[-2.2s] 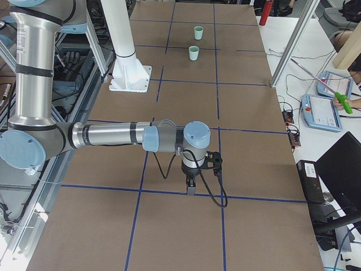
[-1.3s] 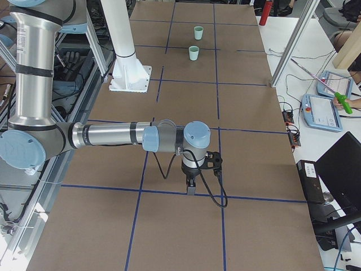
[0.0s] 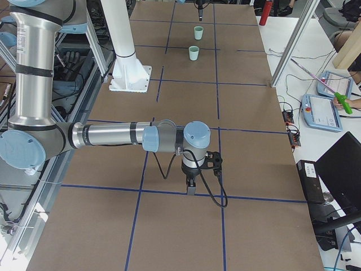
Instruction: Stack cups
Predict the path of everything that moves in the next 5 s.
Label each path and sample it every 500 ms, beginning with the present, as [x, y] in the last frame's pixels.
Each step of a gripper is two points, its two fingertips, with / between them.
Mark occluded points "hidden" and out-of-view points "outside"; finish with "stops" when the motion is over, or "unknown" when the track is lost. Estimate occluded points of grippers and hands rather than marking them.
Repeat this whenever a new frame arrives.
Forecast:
pale green cup: [199, 33] [199, 33] [199, 33] [199, 31] [199, 30] [198, 28] [198, 25] [198, 28] [198, 36] [197, 40] [196, 42]
robot's left gripper: [198, 19]/[198, 23] [197, 23]/[197, 28] [197, 27]/[197, 31] [197, 30]/[197, 33] [197, 29]/[197, 29] [198, 17]/[198, 17] [197, 17]/[197, 17] [194, 30]/[194, 30] [194, 36]/[194, 37] [194, 38]/[194, 38] [193, 40]/[193, 40]

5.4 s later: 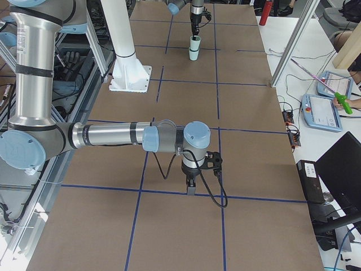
pale green cup: [195, 43] [194, 50] stops
robot's left gripper: [192, 41]/[192, 41] [192, 40]/[194, 43] [196, 31]/[198, 35] [206, 14]/[205, 19] outside/[206, 5] outside outside/[198, 0] stops

